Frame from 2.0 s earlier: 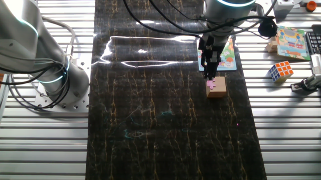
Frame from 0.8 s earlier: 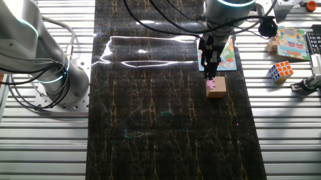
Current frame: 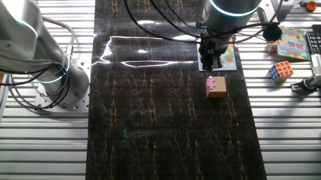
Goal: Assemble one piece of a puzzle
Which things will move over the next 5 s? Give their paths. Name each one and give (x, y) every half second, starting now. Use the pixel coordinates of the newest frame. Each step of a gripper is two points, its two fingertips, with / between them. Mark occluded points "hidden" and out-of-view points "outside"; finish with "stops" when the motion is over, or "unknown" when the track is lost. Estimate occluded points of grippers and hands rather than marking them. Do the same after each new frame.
gripper: (203, 62)/(204, 67) (204, 64)/(204, 65) (204, 65)/(204, 65) (204, 66)/(204, 66) (204, 66)/(204, 66) (204, 66)/(204, 66) (209, 75)/(209, 75) (209, 78)/(210, 83) (207, 78)/(208, 83) (206, 78)/(207, 86) (206, 78)/(208, 88)

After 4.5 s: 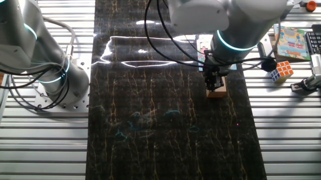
gripper: (206, 78)/(207, 86) (206, 78)/(208, 88) (205, 79)/(207, 88) (206, 81)/(207, 86) (205, 81)/(206, 85) (202, 77)/(203, 82) (203, 71)/(204, 76) (203, 68)/(204, 73) stops

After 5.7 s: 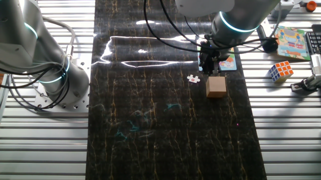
gripper: (202, 68)/(203, 72) (198, 67)/(201, 76) (194, 71)/(196, 80) (191, 73)/(194, 81) (189, 72)/(194, 85) (189, 74)/(193, 84) (190, 75)/(193, 84) stops

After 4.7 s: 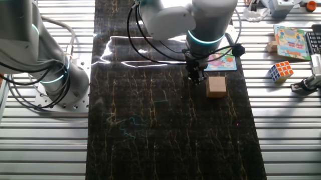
pink puzzle piece: (194, 78) (195, 77) (197, 75) (200, 75) (202, 75) (204, 75) (224, 97) (244, 120) stops
gripper: (191, 76)/(193, 82) (191, 74)/(194, 80) (194, 72)/(197, 78) (196, 71)/(199, 77) (200, 71)/(203, 77) (200, 72)/(203, 78) (201, 74)/(204, 79) (199, 73)/(205, 81) (203, 75)/(209, 84) (203, 73)/(209, 82) (204, 73)/(208, 82)

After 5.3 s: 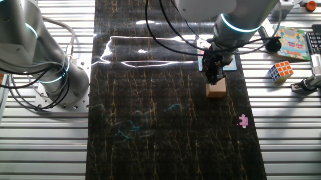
gripper: (205, 73)/(208, 82) (211, 80)/(214, 89) (223, 95)/(227, 105) (223, 96)/(228, 106) (222, 97)/(227, 107) (223, 96)/(227, 107) (223, 94)/(228, 109) (223, 98)/(227, 107) (234, 108)/(241, 123) (238, 114)/(244, 129) (241, 114)/(247, 129)

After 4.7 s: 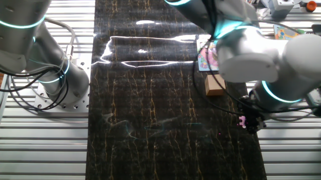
pink puzzle piece: (243, 121) (243, 121) (243, 121) (243, 121) (243, 121) (243, 121) (243, 119) (241, 110) (237, 97) (234, 87) (230, 79)
gripper: (240, 115)/(246, 130) (242, 114)/(247, 129) (242, 114)/(247, 129) (242, 114)/(247, 129) (242, 114)/(246, 129) (243, 116)/(246, 128) (243, 114)/(246, 126) (241, 105)/(244, 117) (237, 91)/(240, 102) (233, 79)/(235, 91) (228, 72)/(231, 82)

